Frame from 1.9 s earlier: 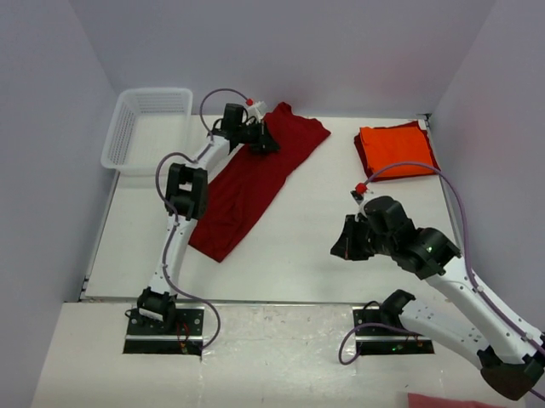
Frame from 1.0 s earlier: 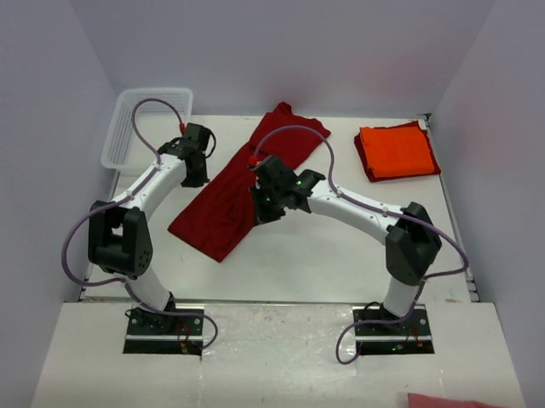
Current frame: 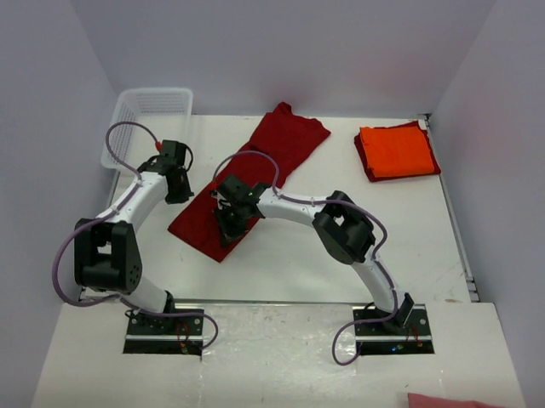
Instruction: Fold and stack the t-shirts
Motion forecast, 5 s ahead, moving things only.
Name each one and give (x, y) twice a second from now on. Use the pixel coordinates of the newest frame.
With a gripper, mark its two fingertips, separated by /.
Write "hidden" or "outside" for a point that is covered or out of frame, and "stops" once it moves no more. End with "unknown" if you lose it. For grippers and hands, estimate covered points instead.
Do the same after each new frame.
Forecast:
dark red t-shirt: (250, 182) (253, 187) (265, 196) (276, 210) (282, 215) (284, 218) (289, 210) (292, 205) stops
robot's left gripper: (183, 201)/(183, 201) (183, 194)/(183, 194) (192, 198)/(192, 198) (221, 204)/(221, 204) (265, 194)/(265, 194) (288, 174)/(288, 174) (298, 179)/(298, 179) (300, 172)/(300, 172) (299, 173)/(299, 173) stops
robot's right gripper: (222, 246)/(222, 246) (236, 260)/(236, 260) (269, 271)/(269, 271) (298, 285)/(298, 285) (322, 287)/(322, 287) (324, 276)/(324, 276) (321, 275)/(321, 275) (294, 271)/(304, 270) (285, 254)/(291, 253) (292, 258)/(295, 258) (292, 258)/(292, 258)

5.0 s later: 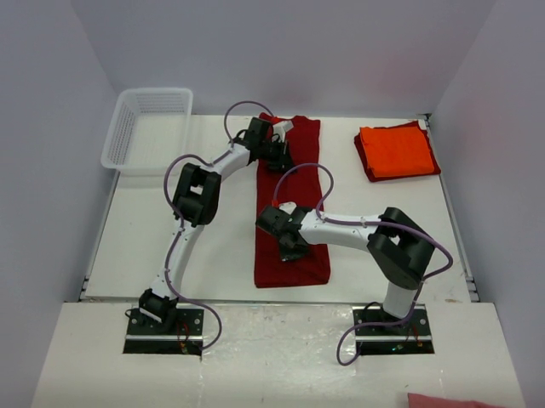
robot's left gripper: (295, 172)/(295, 172) (292, 170)/(292, 170) (292, 170)/(292, 170) (291, 170)/(291, 170) (288, 169)/(289, 169) (277, 143)/(297, 145) (259, 197)/(276, 197) (251, 222)/(266, 224) (249, 248)/(265, 250) (247, 272)/(259, 273) (252, 281)/(261, 281)
robot's right gripper: (292, 258)/(292, 258) (294, 260)/(294, 260) (299, 270)/(299, 270) (295, 281)/(295, 281) (299, 277)/(312, 275) (323, 265)/(338, 266) (319, 266)/(331, 268) (321, 266)/(331, 268) (324, 268)/(324, 268) stops

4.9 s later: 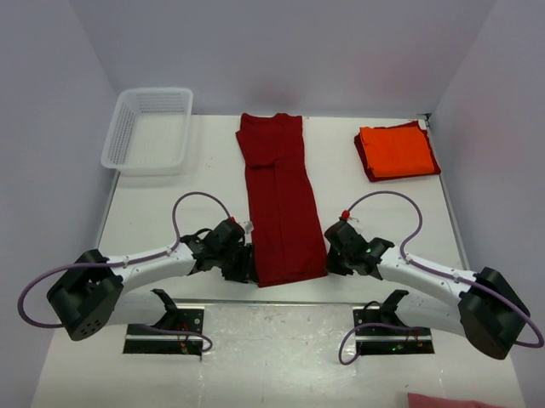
dark red t-shirt: (281, 201) (281, 201) (281, 202) (280, 206) (281, 209) (282, 193) (281, 181) (281, 178) stops
robot's left gripper: (249, 280)/(258, 281) (258, 282)/(265, 282) (260, 285)/(260, 285) (250, 290)/(250, 290) (246, 292)/(246, 292) (264, 226)/(264, 226) (254, 189)/(254, 189) (256, 179)/(256, 179) (248, 175)/(253, 174) (249, 145)/(259, 145) (285, 207)/(285, 207)
robot's right gripper: (325, 268)/(325, 268) (325, 268)/(325, 268) (325, 270)/(325, 270) (322, 283)/(322, 283) (325, 290)/(325, 290) (315, 226)/(315, 226) (312, 185)/(312, 185) (311, 177)/(311, 177) (307, 165)/(324, 165) (319, 160)/(340, 159) (305, 180)/(305, 180)

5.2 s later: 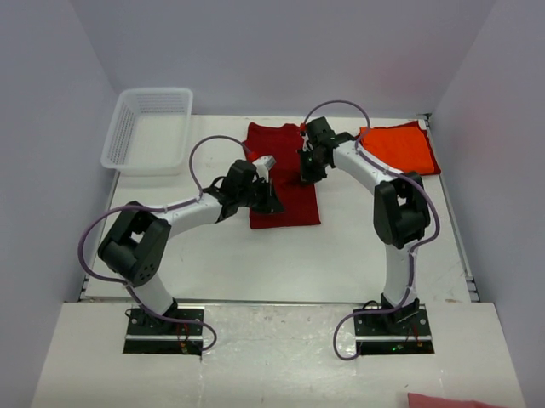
dark red t-shirt: (280, 175) (278, 171) (278, 171) (278, 171) (278, 172) (278, 184) (280, 202) (280, 211) stops
robot's left gripper: (284, 209)/(284, 209) (283, 223)/(283, 223) (278, 223)/(278, 223) (269, 201)/(269, 201) (259, 202)/(259, 202) (255, 219)/(255, 219) (241, 246)/(241, 246) (254, 212)/(254, 212) (264, 208)/(264, 208) (263, 206)/(263, 206) (260, 202)/(260, 202)
robot's right gripper: (301, 185)/(301, 185) (289, 172)/(289, 172) (308, 152)/(315, 152) (308, 179)/(308, 179) (299, 201)/(299, 201) (296, 219)/(296, 219) (296, 250)/(296, 250) (296, 215)/(296, 215) (303, 210)/(303, 210) (310, 216)/(310, 216) (316, 213)/(316, 213)

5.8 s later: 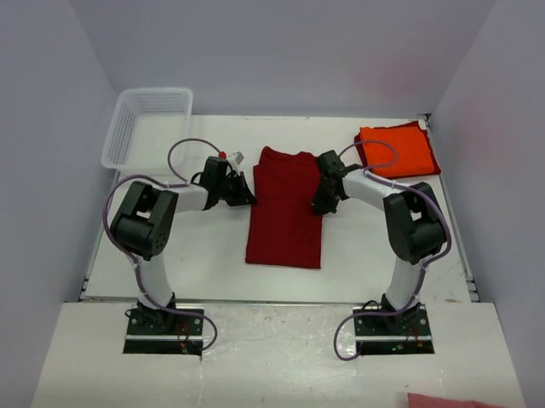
robot's left gripper: (255, 201)/(255, 201) (250, 200)/(250, 200) (241, 199)/(241, 199) (268, 202)/(268, 202) (281, 206)/(281, 206) (282, 208)/(282, 208) (277, 205)/(277, 205) (274, 206)/(274, 206) (267, 203)/(267, 203) (266, 203)/(266, 203) (262, 216)/(262, 216)
robot's right gripper: (316, 214)/(316, 214) (318, 213)/(318, 213) (319, 193)/(319, 193) (321, 189)/(321, 189) (321, 200)/(327, 200) (323, 207)/(329, 207) (327, 205)/(327, 205) (326, 194)/(326, 194) (330, 191)/(340, 192) (334, 234)/(343, 237) (327, 246)/(336, 250)

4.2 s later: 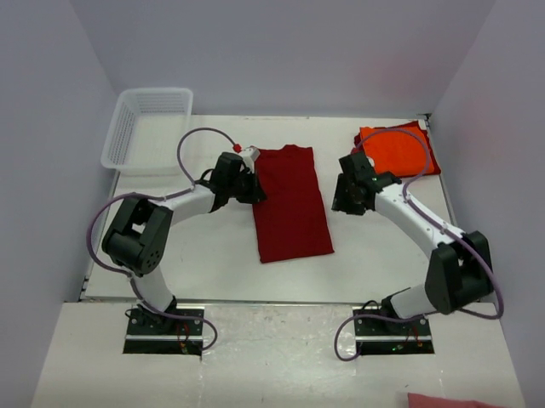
robot's left gripper: (266, 198)/(266, 198) (262, 215)/(262, 215) (260, 219)/(260, 219) (256, 225)/(256, 225) (247, 239)/(254, 240) (241, 261)/(256, 260) (252, 259)/(261, 258) (256, 258)/(262, 257) (256, 262)/(256, 262) (252, 266)/(255, 266) (253, 267)/(255, 267)
robot's right gripper: (335, 209)/(346, 211) (329, 245)/(339, 249) (326, 246)/(334, 250) (329, 250)/(332, 252) (328, 253)/(328, 253) (322, 257)/(322, 257) (322, 256)/(322, 256) (321, 257)/(321, 257) stops

